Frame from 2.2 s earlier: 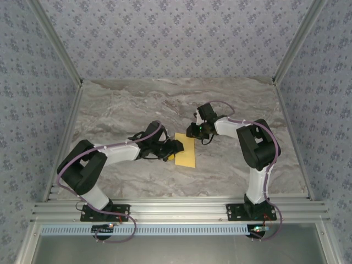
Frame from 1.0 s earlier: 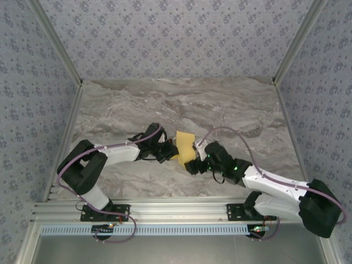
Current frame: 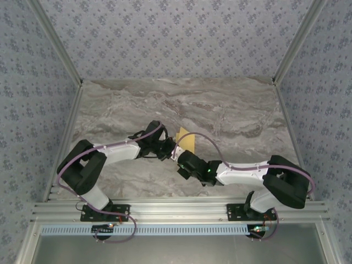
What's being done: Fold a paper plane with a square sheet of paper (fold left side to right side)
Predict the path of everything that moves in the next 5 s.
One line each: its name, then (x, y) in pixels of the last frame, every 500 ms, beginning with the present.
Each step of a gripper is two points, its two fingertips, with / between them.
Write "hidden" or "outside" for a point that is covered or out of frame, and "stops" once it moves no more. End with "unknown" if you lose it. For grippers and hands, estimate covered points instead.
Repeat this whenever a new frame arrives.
robot's left gripper: (179, 153)/(180, 152) (165, 144)/(170, 140) (183, 133)/(186, 131) (186, 142)/(188, 141) stops
robot's right gripper: (181, 162)/(181, 161) (180, 162)/(181, 162) (181, 164)/(182, 164) (181, 162)/(181, 161) (185, 158)/(185, 158) (188, 156)/(188, 156) stops

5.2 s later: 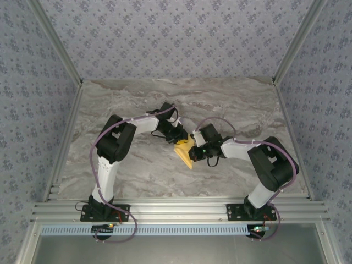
robot's left gripper: (186, 143)/(188, 142) (186, 143)/(188, 142) (186, 143)/(188, 142) (186, 143)/(188, 142) (186, 143)/(188, 142) (186, 143)/(188, 142) (186, 143)/(188, 142) (184, 143)/(186, 142) (176, 138)/(178, 137) (181, 151)/(183, 150) (181, 153)/(183, 152)

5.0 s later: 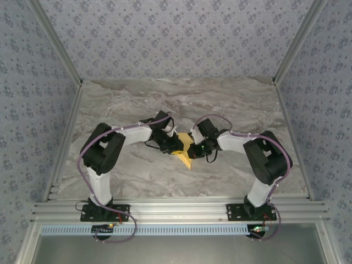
robot's left gripper: (181, 153)/(183, 152) (180, 154)/(182, 153) (179, 155)/(181, 154) (179, 155)/(181, 154) (179, 155)/(181, 154) (179, 155)/(181, 154) (179, 155)/(181, 154) (179, 155)/(181, 154) (177, 154)/(179, 153) (184, 159)/(185, 159) (183, 161)/(184, 160)
robot's right gripper: (188, 157)/(189, 157) (188, 157)/(189, 157) (189, 156)/(192, 155) (185, 156)/(189, 155) (182, 165)/(185, 165) (183, 166)/(186, 166) (191, 171)/(191, 171) (186, 164)/(186, 164) stops

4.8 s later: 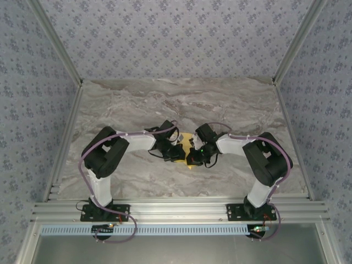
robot's left gripper: (184, 161)/(184, 160) (181, 159)/(182, 158) (168, 148)/(168, 147) (175, 146)/(176, 146) (181, 151)/(182, 151) (181, 151)/(182, 151) (174, 143)/(180, 142) (164, 148)/(171, 146) (165, 149)/(172, 145) (173, 147)/(178, 144) (175, 144)/(180, 142)
robot's right gripper: (188, 165)/(188, 165) (188, 165)/(188, 165) (189, 165)/(189, 165) (189, 165)/(189, 165) (189, 165)/(189, 165) (194, 169)/(194, 169) (197, 162)/(201, 162) (183, 149)/(188, 149) (186, 150)/(186, 150) (186, 149)/(187, 149) (187, 147)/(195, 144)

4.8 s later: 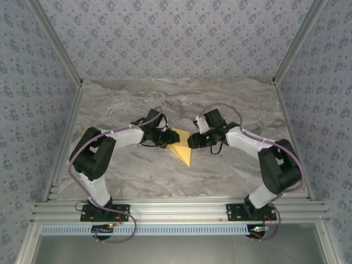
robot's left gripper: (175, 144)/(179, 142) (176, 143)/(180, 140) (177, 142)/(181, 139) (177, 141)/(182, 138) (172, 138)/(178, 134) (171, 147)/(176, 143) (177, 148)/(183, 144) stops
robot's right gripper: (188, 145)/(195, 144) (181, 159)/(189, 155) (180, 160)/(188, 155) (183, 159)/(187, 157) (184, 160)/(185, 159) (186, 160)/(187, 159) (185, 160)/(186, 159) (184, 160)/(186, 159) (187, 148)/(190, 149) (186, 145)/(189, 146) (186, 144)/(186, 144)

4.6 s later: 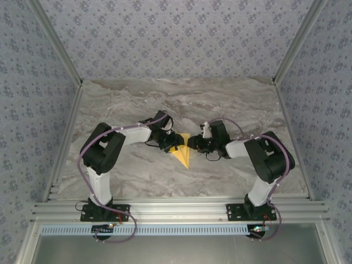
robot's left gripper: (177, 150)/(183, 146) (177, 150)/(183, 146) (177, 150)/(183, 146) (177, 150)/(183, 146) (183, 140)/(186, 139) (186, 141)/(188, 140) (182, 145)/(184, 144) stops
robot's right gripper: (185, 144)/(188, 146) (186, 144)/(187, 144) (188, 145)/(188, 145) (188, 146)/(188, 146) (188, 146)/(188, 146) (188, 146)/(188, 146) (188, 146)/(188, 146) (188, 142)/(192, 143) (180, 154)/(183, 154) (181, 160)/(184, 160) (183, 162)/(186, 162)

